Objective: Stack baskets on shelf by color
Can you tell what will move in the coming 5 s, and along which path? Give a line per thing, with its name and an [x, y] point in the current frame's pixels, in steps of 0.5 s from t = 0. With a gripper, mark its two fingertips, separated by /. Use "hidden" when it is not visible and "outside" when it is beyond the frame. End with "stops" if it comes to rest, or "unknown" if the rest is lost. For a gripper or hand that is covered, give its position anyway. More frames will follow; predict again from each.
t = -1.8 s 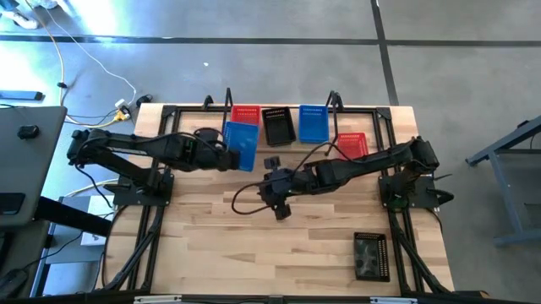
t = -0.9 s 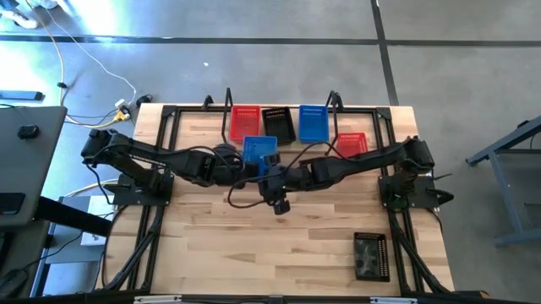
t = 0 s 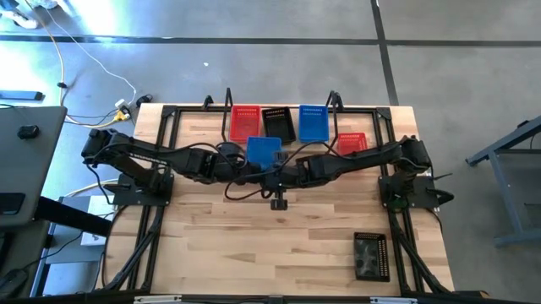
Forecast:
blue plastic basket: [263, 159] [271, 169] [280, 171] [286, 152] [295, 138] [304, 128] [313, 117] [314, 116] [313, 117] [313, 121] [313, 123]
robot's left gripper: [248, 167]/[250, 168] [246, 165]/[252, 168] [243, 153]/[248, 156] [239, 140]/[244, 144] [237, 134]/[242, 137] [234, 127]/[239, 130] stops
robot's right gripper: [265, 181]/[265, 181] [272, 187]/[272, 187] [278, 192]/[278, 192] [288, 174]/[288, 174] [302, 131]/[302, 131] [312, 130]/[312, 130] [316, 132]/[316, 132] [317, 134]/[317, 134] [316, 134]/[316, 134] [316, 136]/[316, 131] [319, 136]/[320, 131]

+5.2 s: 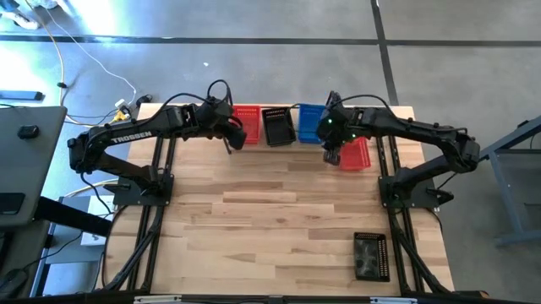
black plastic basket: [371, 257] [371, 257] [371, 257] [371, 257] [371, 257] [371, 257] [371, 257] [369, 256] [356, 251] [327, 229] [296, 190]
robot's left gripper: [237, 126]/[241, 129] [241, 135]/[245, 140] [243, 144]/[245, 150] [243, 147]/[246, 152] [243, 147]/[246, 152] [243, 147]/[246, 153] [244, 150]/[247, 155] [244, 150]/[247, 155] [244, 150]/[247, 155] [238, 146]/[241, 151] [226, 142]/[229, 147]
robot's right gripper: [321, 146]/[322, 141] [320, 179]/[321, 174] [329, 213]/[331, 208] [347, 237]/[349, 231] [365, 263]/[365, 255] [372, 285]/[372, 276] [375, 288]/[374, 279] [380, 281]/[380, 279] [364, 279]/[364, 279] [333, 259]/[333, 259] [298, 220]/[298, 220]

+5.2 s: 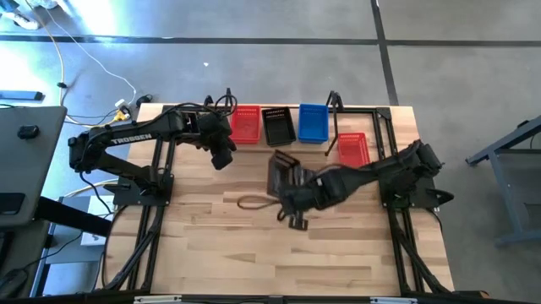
black plastic basket: [284, 175] [283, 141] [282, 108] [281, 109] [279, 119] [280, 122] stops
robot's right gripper: [289, 201]/[289, 201] [287, 156]/[287, 156] [291, 125]/[291, 125] [290, 128]/[290, 128] [291, 137]/[291, 137] [294, 139]/[294, 139] [293, 140]/[293, 140] [293, 141]/[293, 140] [292, 143]/[292, 138] [289, 136]/[290, 131] [293, 126]/[295, 121]

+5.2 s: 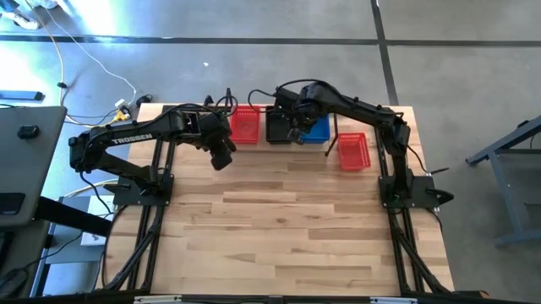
red plastic basket: [353, 151] [353, 151] [353, 151] [353, 151] [353, 151] [354, 151] [356, 146] [360, 133] [367, 106] [346, 101] [310, 118]
robot's left gripper: [223, 144]/[226, 149] [225, 142]/[227, 148] [226, 142]/[229, 147] [226, 141]/[229, 147] [226, 141]/[229, 147] [226, 141]/[229, 147] [229, 140]/[232, 145] [229, 140]/[232, 145] [235, 140]/[237, 146] [246, 148]/[247, 155] [251, 160]/[252, 167]
robot's right gripper: [303, 124]/[305, 120] [324, 108]/[328, 104] [349, 116]/[354, 113] [357, 128]/[362, 127] [362, 141]/[367, 140] [363, 149]/[368, 149] [366, 151]/[366, 151] [373, 138]/[373, 138] [381, 111]/[381, 111] [362, 100]/[362, 100] [322, 118]/[322, 118]

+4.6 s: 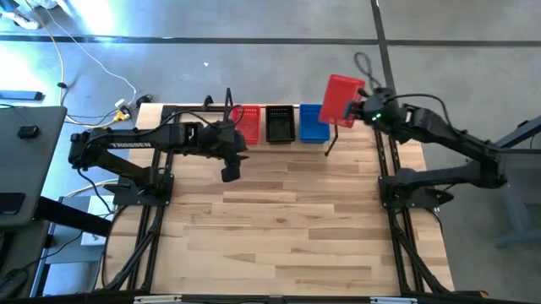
red plastic basket: [341, 101] [302, 122] [281, 139] [271, 151] [264, 155] [261, 159] [257, 157] [255, 155] [254, 151] [248, 134] [244, 117]
robot's left gripper: [247, 150]/[248, 157] [252, 163]/[252, 171] [250, 168]/[251, 175] [254, 176]/[254, 183] [256, 176]/[255, 183] [252, 173]/[251, 180] [249, 171]/[249, 178] [249, 174]/[249, 175] [248, 173]/[248, 173] [245, 152]/[245, 152] [240, 136]/[240, 136]
robot's right gripper: [355, 103]/[355, 103] [315, 122]/[315, 122] [294, 138]/[294, 138] [283, 151]/[283, 151] [275, 153]/[275, 153] [273, 161]/[273, 161] [268, 159]/[268, 159] [267, 159]/[267, 159] [265, 151]/[271, 148] [277, 130]/[283, 126] [281, 122]/[287, 118]

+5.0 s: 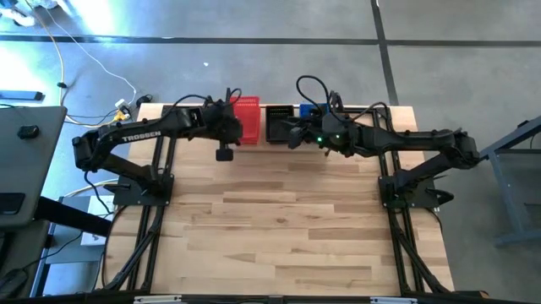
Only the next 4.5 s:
robot's left gripper: [240, 136]/[240, 136] [241, 136]/[241, 136] [242, 135]/[242, 136] [243, 131]/[243, 138] [240, 136]/[240, 144] [222, 146]/[223, 154] [208, 148]/[209, 154] [194, 134]/[197, 139] [201, 135]/[204, 140] [208, 145]/[210, 150]
robot's right gripper: [281, 122]/[287, 118] [282, 117]/[289, 114] [282, 117]/[289, 114] [282, 117]/[289, 114] [286, 116]/[292, 112] [301, 101]/[306, 97] [322, 91]/[326, 85] [355, 99]/[359, 91] [365, 124]/[369, 116] [351, 146]/[353, 139]

